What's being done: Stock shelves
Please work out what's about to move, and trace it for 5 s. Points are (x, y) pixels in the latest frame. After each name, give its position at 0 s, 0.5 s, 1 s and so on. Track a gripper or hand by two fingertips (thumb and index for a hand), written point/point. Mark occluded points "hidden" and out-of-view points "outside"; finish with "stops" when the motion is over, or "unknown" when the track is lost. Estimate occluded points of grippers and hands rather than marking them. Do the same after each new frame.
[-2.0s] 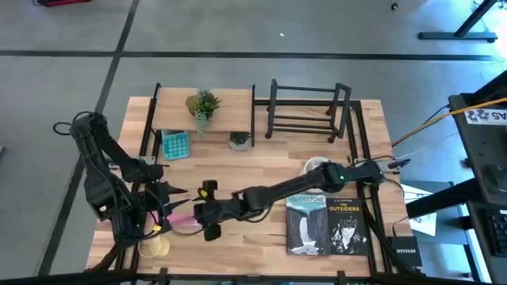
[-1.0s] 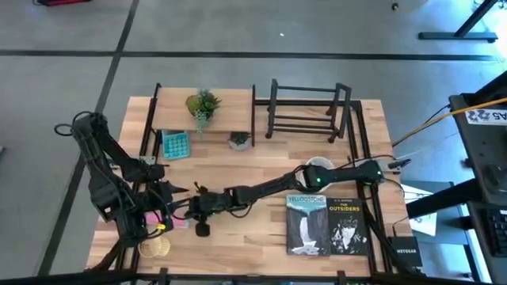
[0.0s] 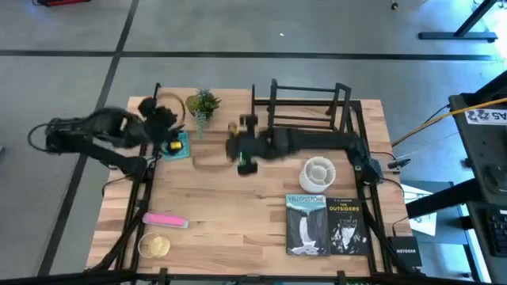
trailing succulent arrangement: (203, 107) (203, 107) (203, 107) (205, 106) (207, 106) (212, 110) (216, 132) (219, 157) (223, 181) (245, 187) (265, 179)
left gripper: (179, 119)/(185, 126) (190, 107)/(192, 118) (195, 101)/(198, 112) (198, 101)/(200, 112) (201, 101)/(201, 112) (210, 105)/(209, 116) (216, 125)/(215, 136) (220, 151)/(217, 162) (224, 177)/(220, 188) (245, 182)/(241, 192) (264, 173)/(262, 184)
right gripper: (227, 143)/(228, 157) (226, 95)/(226, 109) (219, 90)/(220, 107) (216, 92)/(217, 109) (212, 95)/(214, 110) (216, 101)/(219, 113) (219, 121)/(223, 133) (220, 146)/(225, 158) (222, 172)/(227, 183) (242, 177)/(246, 188) (262, 169)/(267, 180)
human hand: outside outside (247, 268)/(237, 247) (241, 273)/(231, 254) (234, 277)/(225, 260) (239, 283)/(230, 275) outside outside outside outside outside

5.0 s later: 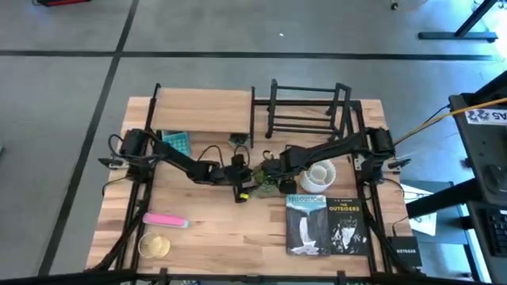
trailing succulent arrangement: (265, 179) (278, 176) (286, 172) stops
left gripper: (264, 173)/(262, 184) (276, 172)/(275, 183) (276, 167)/(275, 179) (250, 174)/(247, 185) (217, 186)/(210, 194) (220, 181)/(216, 189) (221, 165)/(219, 174) (223, 153)/(228, 160) (222, 152)/(226, 160) (221, 149)/(225, 158) (220, 138)/(225, 149)
right gripper: (262, 169)/(267, 180) (276, 164)/(280, 176) (284, 159)/(288, 172) (272, 169)/(278, 180) (249, 182)/(258, 190) (241, 176)/(250, 182) (241, 168)/(250, 172) (239, 150)/(249, 151) (236, 146)/(247, 145) (236, 146)/(245, 142) (235, 145)/(244, 139)

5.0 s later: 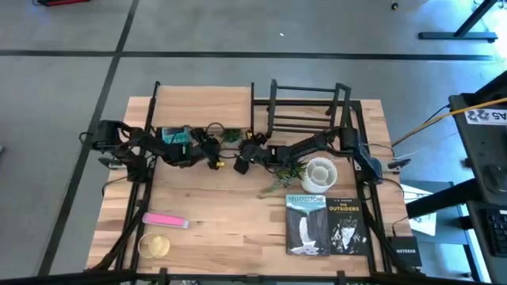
spiky succulent in gray pot: (231, 138) (231, 137) (233, 140) (225, 153) (220, 165) (222, 164) (230, 179) (238, 208) (249, 219) (259, 218) (260, 217)
left gripper: (220, 138)/(225, 149) (219, 138)/(225, 148) (221, 148)/(231, 159) (217, 159)/(224, 176) (211, 167)/(217, 186) (216, 161)/(220, 176) (223, 172)/(225, 188) (229, 193)/(228, 210) (244, 206)/(242, 225) (262, 205)/(256, 224) (243, 188)/(238, 203)
right gripper: (235, 145)/(244, 139) (235, 144)/(244, 139) (234, 146)/(243, 139) (230, 156)/(236, 158) (227, 163)/(230, 172) (226, 159)/(228, 167) (231, 174)/(234, 182) (239, 201)/(242, 209) (252, 213)/(255, 222) (265, 211)/(267, 222) (261, 204)/(263, 220)

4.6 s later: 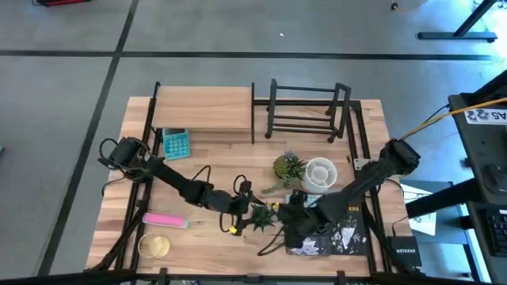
teal calculator: (175, 142) (175, 142) (175, 142) (175, 142) (177, 143) (189, 167) (204, 194) (209, 200) stops
left gripper: (265, 204)/(258, 222) (237, 184)/(233, 198) (209, 164)/(207, 174) (181, 144)/(181, 150) (182, 146)/(183, 151) (190, 167)/(190, 173) (202, 193)/(202, 199) (215, 203)/(214, 206) (202, 188)/(201, 191) (188, 171)/(187, 173) (178, 155)/(178, 157)
right gripper: (268, 210)/(269, 222) (260, 203)/(262, 220) (252, 196)/(255, 217) (244, 188)/(247, 215) (244, 189)/(247, 215) (244, 190)/(247, 216) (244, 190)/(247, 216) (247, 189)/(250, 210) (283, 183)/(280, 206) (312, 161)/(311, 179) (325, 155)/(328, 169)

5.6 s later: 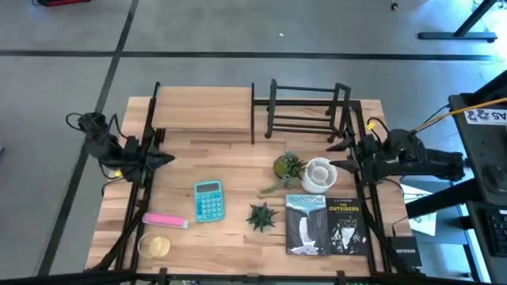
left gripper: (175, 157)/(174, 159) (180, 156)/(179, 158) (185, 156)/(184, 157) (190, 155)/(189, 157) (193, 157)/(193, 159) (197, 159)/(196, 160) stops
right gripper: (326, 150)/(330, 163) (321, 155)/(325, 168) (315, 160)/(320, 172) (311, 163)/(316, 174) (311, 155)/(313, 165) (310, 147)/(309, 157) (310, 145)/(308, 155) (312, 146)/(310, 156) (313, 151)/(312, 162) (313, 155)/(314, 167) (313, 156)/(314, 167)

